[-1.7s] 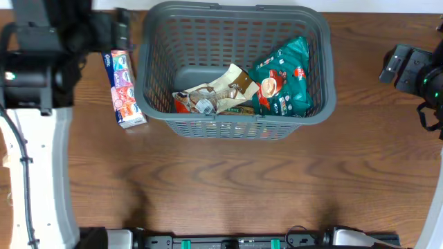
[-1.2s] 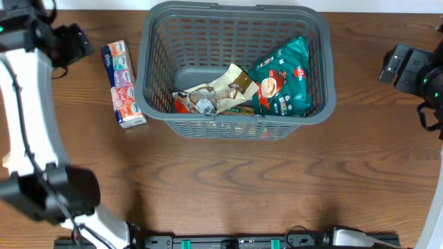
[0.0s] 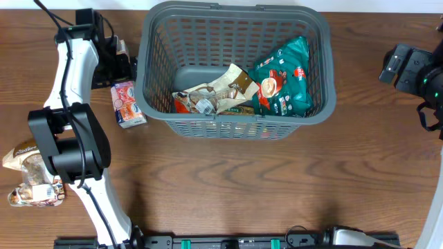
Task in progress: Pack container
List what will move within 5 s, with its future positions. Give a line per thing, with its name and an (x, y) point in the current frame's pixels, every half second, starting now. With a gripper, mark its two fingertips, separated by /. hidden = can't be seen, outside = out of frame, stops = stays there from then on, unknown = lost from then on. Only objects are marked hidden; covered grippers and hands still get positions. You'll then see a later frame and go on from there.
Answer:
multicolour tissue pack: (123, 84) (123, 84) (122, 85) (121, 85) (122, 82) (132, 60) (141, 39) (172, 38) (221, 70) (219, 89) (214, 96)
robot's left gripper: (108, 84)/(139, 78) (107, 87)/(138, 80) (112, 95)/(140, 89) (123, 86)/(126, 86) (111, 87)/(116, 87) (54, 31)/(61, 31) outside (184, 33)/(188, 38) (218, 76)/(220, 81) (214, 92)/(215, 97) (209, 89)/(217, 110)

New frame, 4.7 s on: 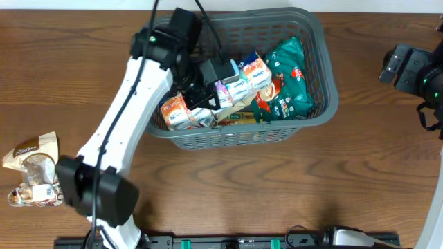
multicolour tissue pack: (217, 92) (213, 99) stops
robot's left gripper: (212, 95)/(214, 100) (209, 88)/(218, 110) (193, 9)/(217, 40) (49, 51)/(94, 48) (6, 140)/(38, 113) (23, 181)/(56, 158) (29, 195)/(60, 174) (19, 208)/(51, 180) (17, 194)/(47, 167) (12, 187)/(46, 165) (14, 182)/(50, 168)

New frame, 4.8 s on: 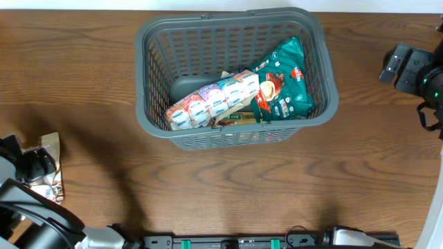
beige and brown snack pouch: (37, 170) (40, 168) (42, 165) (36, 153) (31, 113) (49, 52) (125, 29) (194, 40) (212, 63) (212, 77) (207, 85)
robot's left gripper: (12, 183)/(48, 166) (20, 176)/(53, 165) (43, 162)/(45, 161) (42, 158)/(44, 156) (16, 109)/(19, 107) (33, 24)/(36, 23) outside (203, 19)/(206, 21) (216, 59)/(217, 61) (209, 59)/(223, 75) (205, 56)/(227, 80)

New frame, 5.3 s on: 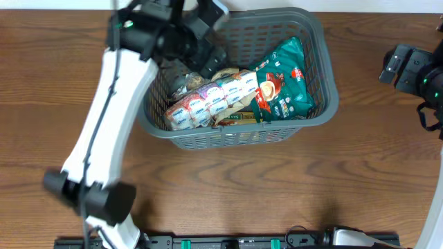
robot's left gripper: (192, 32)/(221, 58) (134, 20)/(181, 45) (130, 10)/(179, 30) (7, 6)/(82, 8) outside/(28, 73) (11, 114)/(65, 94) (43, 116)/(83, 97) (64, 132)/(96, 114) (81, 139)/(109, 124) (90, 142)/(118, 127) (91, 144)/(118, 130)

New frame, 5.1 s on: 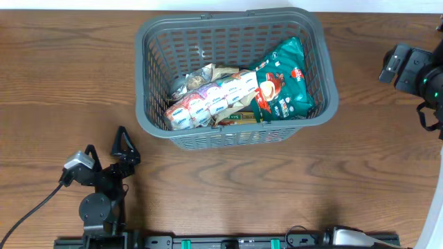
robot's left gripper: (91, 145)/(119, 130) (95, 148)/(122, 133) (98, 148)/(126, 134) (99, 147)/(128, 135) (95, 146)/(130, 136) stops
robot's right gripper: (394, 57)/outside (394, 57)/outside (394, 57)/outside (394, 57)/outside (394, 57)/outside (394, 57)/outside (394, 57)/outside (394, 57)/outside (396, 49)/outside (425, 55)/outside (363, 105)/(414, 110)

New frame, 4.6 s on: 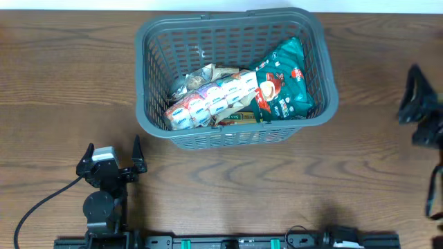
robot's right gripper: (419, 70)/outside (353, 108)/(401, 111) (323, 130)/(364, 128) (314, 142)/(352, 139) (311, 147)/(347, 144) stops

